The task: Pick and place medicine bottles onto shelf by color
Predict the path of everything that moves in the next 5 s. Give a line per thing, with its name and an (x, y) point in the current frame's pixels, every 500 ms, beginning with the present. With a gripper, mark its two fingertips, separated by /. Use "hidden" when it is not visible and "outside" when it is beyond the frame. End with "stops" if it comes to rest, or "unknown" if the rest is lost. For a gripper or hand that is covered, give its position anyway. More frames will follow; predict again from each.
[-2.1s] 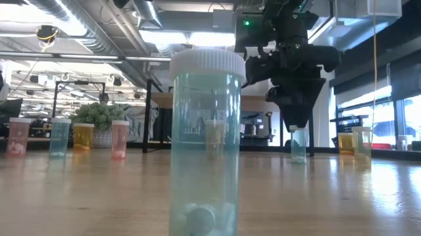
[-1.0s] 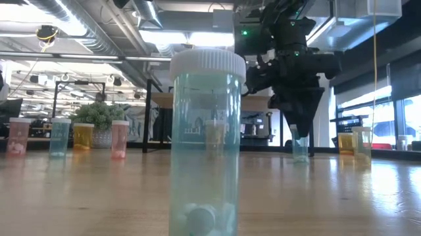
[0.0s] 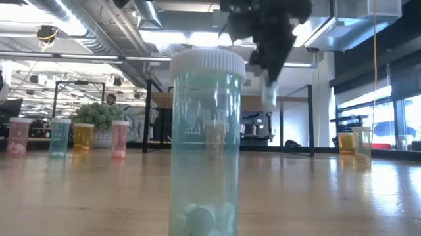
teal pill bottle with white cap: (269, 88) (238, 57) (239, 64) (242, 73) (249, 84) (251, 88) stops
robot's left gripper: outside outside outside (157, 7)/(157, 5) (162, 11)/(162, 9) stops
robot's right gripper: (270, 80)/(267, 84) (241, 48)/(241, 52) (234, 52)/(236, 55) (246, 69)/(248, 70) (253, 83)/(255, 83) (254, 85)/(256, 86) (255, 88)/(258, 88) (255, 90)/(257, 90) (252, 90)/(255, 90) stops

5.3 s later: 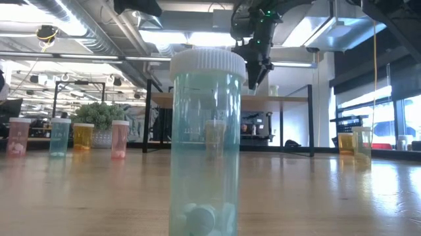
teal pill bottle with white cap: (249, 89) (248, 90) (248, 90) (254, 86) (255, 78) (255, 81) (260, 85) (261, 85) (261, 85) (261, 85) (270, 79)
robot's left gripper: (162, 13)/(162, 12) (162, 13)/(162, 12) (162, 13)/(162, 12) (162, 13)/(162, 12) (162, 13)/(162, 12) (162, 13)/(162, 12) (169, 24)/(170, 23) (177, 25)/(178, 24) stops
robot's right gripper: (251, 90)/(254, 90) (250, 93)/(254, 94) (252, 94)/(255, 94) (257, 83)/(260, 84) (257, 77)/(260, 79) (258, 80)/(261, 82) (262, 85)/(264, 86) (262, 85)/(264, 86) (262, 85)/(264, 86) (261, 85)/(264, 86) (267, 72)/(270, 75)

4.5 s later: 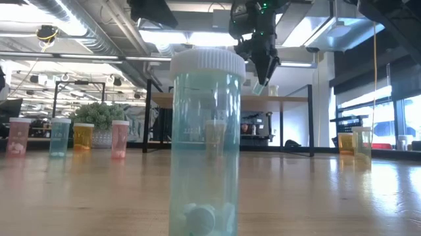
teal pill bottle with white cap: (261, 85) (270, 79) (279, 74) (277, 78) (276, 77) (276, 77) (276, 76) (274, 74) stops
robot's left gripper: (177, 25)/(178, 24) (177, 25)/(178, 24) (177, 24)/(178, 24) (186, 17)/(186, 17) (188, 14)/(189, 14) (188, 15)/(190, 12) (194, 27)/(198, 24) (229, 44)/(234, 41) (240, 50)/(244, 47) (240, 48)/(245, 45) (239, 43)/(244, 41)
robot's right gripper: (261, 85)/(264, 86) (267, 72)/(270, 75) (283, 71)/(285, 74) (281, 74)/(284, 77) (280, 73)/(283, 76) (280, 73)/(283, 76) (281, 73)/(282, 76) (280, 71)/(280, 74) stops

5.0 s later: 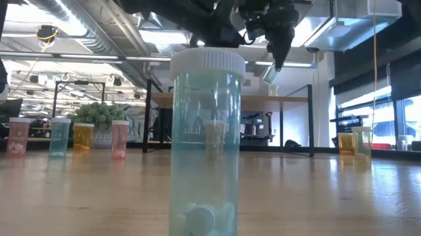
robot's left gripper: (239, 43)/(244, 41) (238, 45)/(243, 42) (237, 45)/(241, 43) (235, 48)/(241, 45) (238, 51)/(242, 48) (237, 53)/(242, 50) (237, 55)/(242, 51) (229, 71)/(233, 69) (232, 68)/(232, 70) (229, 66)/(228, 75) (229, 65)/(228, 74)

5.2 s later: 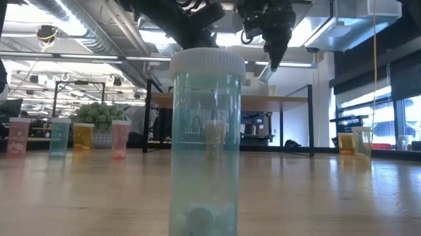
teal pill bottle with white cap: (267, 73) (267, 73) (266, 73) (264, 73) (264, 72) (264, 72) (262, 72) (257, 70) (251, 69) stops
robot's left gripper: (229, 65)/(229, 74) (230, 65)/(229, 73) (232, 64)/(232, 72) (231, 67)/(237, 65) (239, 64)/(246, 57) (246, 68)/(254, 62) (249, 70)/(257, 64) (247, 71)/(255, 65) (247, 72)/(255, 67) (245, 77)/(253, 72) (246, 76)/(252, 73)
robot's right gripper: (273, 69)/(273, 72) (273, 69)/(273, 72) (273, 69)/(273, 72) (271, 69)/(271, 72) (270, 69)/(270, 72) (270, 69)/(270, 72) (269, 69)/(269, 72) (261, 68)/(261, 71) (256, 67)/(256, 70) stops

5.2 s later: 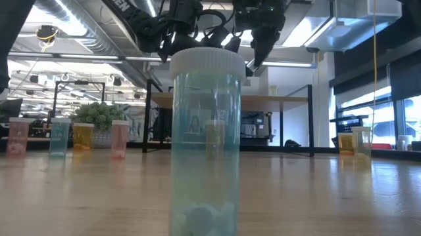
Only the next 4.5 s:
teal pill bottle with white cap: (251, 68) (251, 68) (251, 68) (254, 80) stops
robot's left gripper: (247, 76)/(251, 73) (247, 76)/(251, 73) (246, 76)/(251, 73) (246, 76)/(251, 73) (243, 76)/(248, 74) (233, 67)/(238, 65) (212, 23)/(215, 17) (202, 16)/(205, 11) stops
robot's right gripper: (256, 67)/(255, 70) (256, 67)/(255, 70) (256, 68)/(255, 70) (257, 64)/(256, 65) (255, 54)/(254, 57) (261, 30)/(261, 34) (260, 22)/(257, 29) (267, 43)/(263, 48) (256, 47)/(255, 51) (255, 58)/(255, 62)

